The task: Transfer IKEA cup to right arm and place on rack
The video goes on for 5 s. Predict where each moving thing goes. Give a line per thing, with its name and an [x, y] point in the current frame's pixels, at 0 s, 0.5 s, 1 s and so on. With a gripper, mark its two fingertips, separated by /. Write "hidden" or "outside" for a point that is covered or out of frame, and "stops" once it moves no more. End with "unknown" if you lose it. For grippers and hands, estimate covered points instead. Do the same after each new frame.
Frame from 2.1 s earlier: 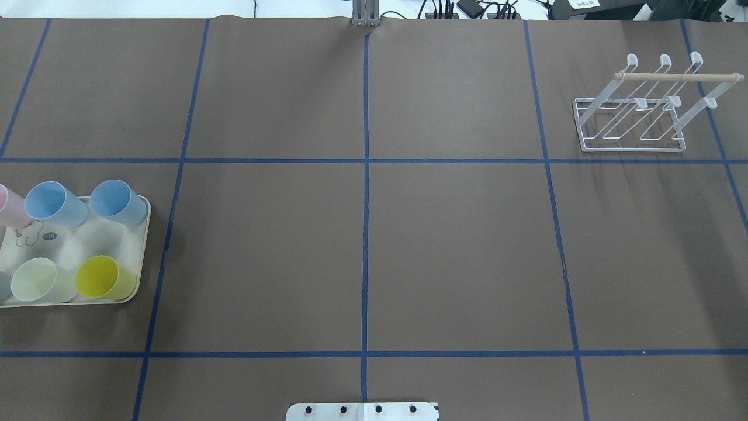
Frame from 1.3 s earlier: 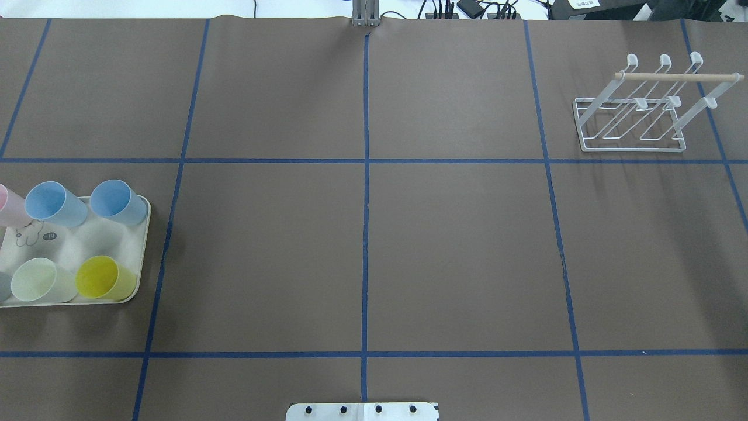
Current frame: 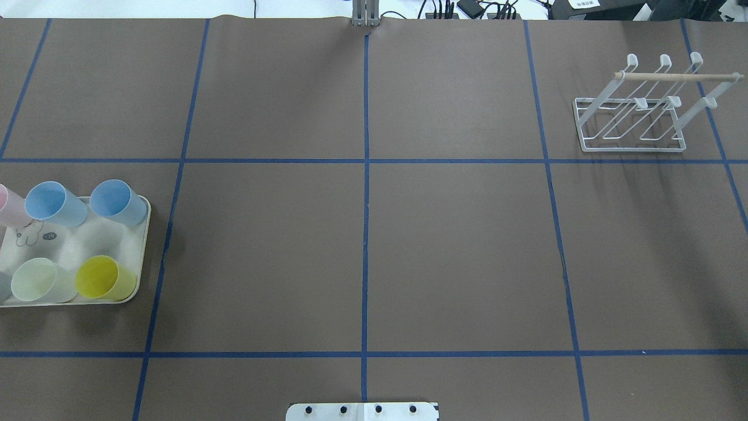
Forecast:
pink cup: [8, 207] [8, 207] [8, 207] [8, 207] [8, 207] [7, 203] [4, 194] [2, 185] [7, 146] [16, 91] [123, 111]
robot's left gripper: outside outside outside outside outside outside outside outside outside outside [128, 117]/[129, 116]
robot's right gripper: outside outside [720, 175]/outside [701, 180]/[736, 162] [700, 180]/[736, 162] [699, 178]/[735, 160] [698, 177]/[734, 158] [695, 172]/[729, 152] [672, 149]/[702, 123] [620, 128]/[645, 95] [535, 144]/[555, 106]

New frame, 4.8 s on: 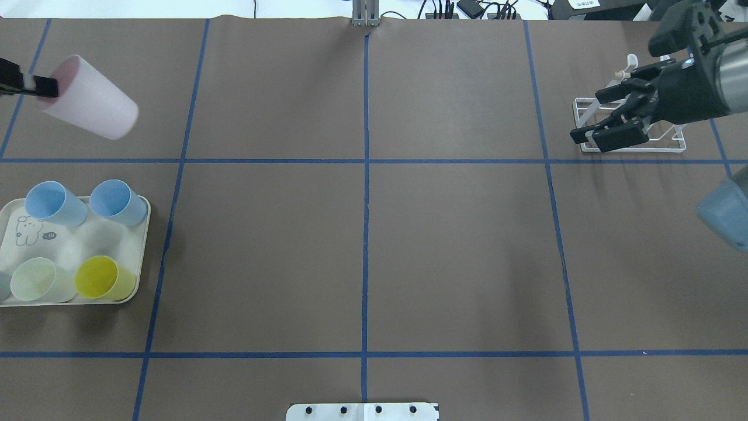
pink cup: [90, 99] [177, 128] [284, 162] [329, 177] [341, 191] [347, 202] stops
robot's left gripper: [54, 91]/[55, 90] [203, 152]/[204, 151] [261, 160]/[262, 160] [299, 172]/[300, 172] [311, 185]/[312, 184] [317, 197]/[318, 196] stops
robot's right gripper: [573, 135]/[595, 100] [483, 163]/[501, 124] [400, 212]/[422, 165] [352, 245]/[376, 194] [346, 249]/[370, 197] [343, 249]/[367, 196] [344, 248]/[368, 195] [345, 244]/[368, 194] [346, 243]/[368, 196] [346, 240]/[367, 197] [348, 235]/[366, 199]

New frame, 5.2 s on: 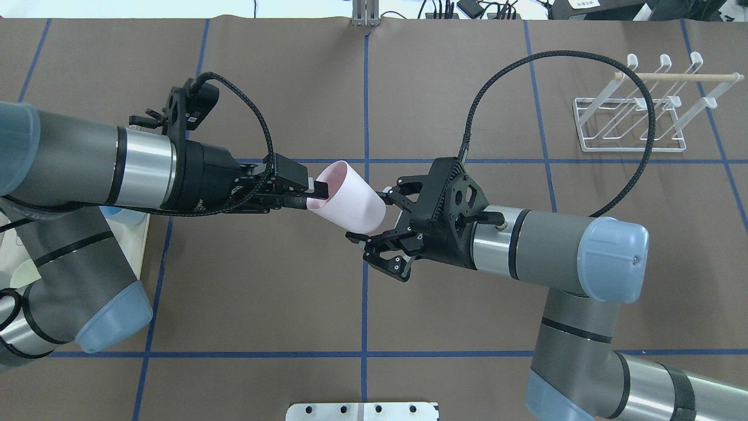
pink cup: [346, 198] [367, 179] [432, 139] [529, 94] [657, 80] [716, 83] [718, 88] [705, 93] [696, 96] [690, 95] [679, 97]
robot's left gripper: [310, 198]/[324, 191] [278, 194]/[312, 176] [212, 175]/[244, 169] [158, 163]/[190, 169] [150, 161]/[182, 169] stops
robot's right gripper: [349, 235]/[366, 199] [358, 224]/[375, 189] [428, 172]/[445, 142] [531, 122]/[544, 90] [680, 100]/[683, 63] outside outside/[745, 65] outside/[738, 66] [743, 96]/[730, 65] [739, 94]/[726, 63] [733, 96]/[720, 65]

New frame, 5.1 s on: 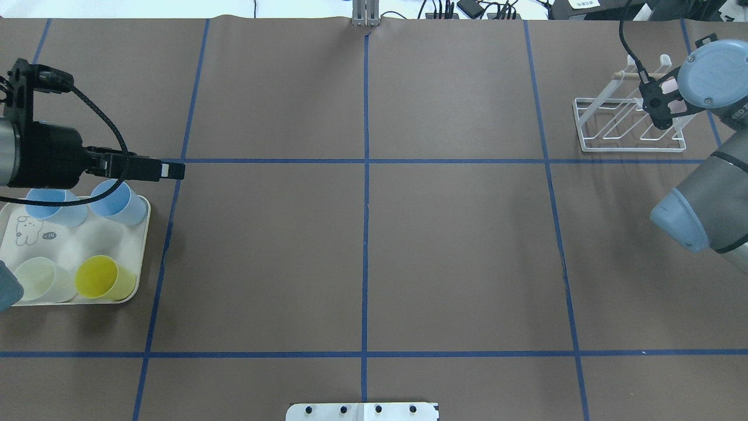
pink cup: [678, 97] [670, 104] [662, 110] stops
robot's left gripper: [151, 164]/[182, 171] [151, 164]/[182, 171] [151, 164]/[183, 172] [131, 169]/[163, 179] [62, 159]/[100, 176] [26, 155]/[67, 175] [7, 167]/[45, 187] [3, 176]/[39, 193] [22, 182]/[40, 191] [29, 188]/[45, 196] [38, 195]/[39, 196]
robot's right gripper: [730, 95]/[717, 65] [726, 93]/[712, 63] [729, 100]/[708, 58] [708, 96]/[691, 50] [654, 118]/[657, 67] [582, 151]/[602, 106] [558, 160]/[581, 118] stops

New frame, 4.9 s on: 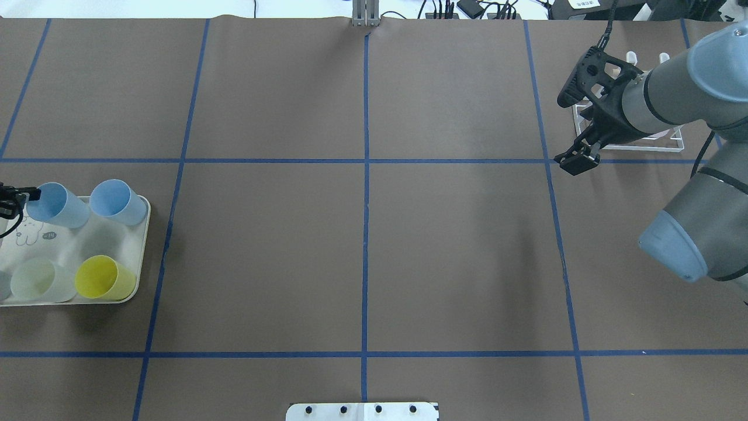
light blue cup: [57, 206] [40, 195] [28, 160] [81, 144] [192, 153] [296, 172] [343, 182] [348, 185] [349, 188] [353, 198] [354, 204]
robot's left gripper: [38, 194]/[39, 195] [24, 184]/[24, 185] outside [25, 119]/[25, 119] [154, 142]/[155, 142] [264, 167]/[265, 167] [315, 176]/[316, 176] [320, 181]/[321, 180] [319, 183]/[320, 182] [323, 193]/[323, 192] [325, 200]/[325, 199]
robot's right gripper: [559, 161]/[581, 119] [555, 162]/[577, 120] [532, 171]/[553, 130] [485, 187]/[505, 147] [430, 206]/[452, 165] [381, 234]/[405, 188] [358, 242]/[383, 195] [351, 243]/[376, 194] stops

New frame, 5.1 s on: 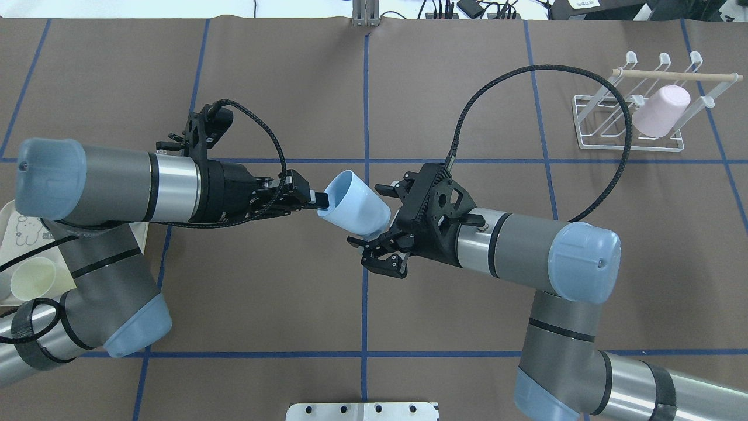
light blue cup: [354, 205] [354, 202] [369, 185] [396, 157] [458, 116] [551, 71] [666, 42] [708, 23] [698, 23] [687, 32] [678, 40]
robot's left gripper: [325, 200]/[325, 200] [325, 200]/[325, 199] [317, 200]/[330, 193] [243, 181]/[273, 172] [206, 171]/[236, 169] stops
robot's right gripper: [350, 240]/[376, 191] [350, 231]/[369, 196] [352, 229]/[370, 194] [376, 200]/[396, 168] [449, 137]/[471, 108] [556, 99]/[574, 64] [686, 59]/[691, 20] [737, 31]/outside [732, 30]/outside [720, 35]/[708, 4] [712, 44]/[699, 14]

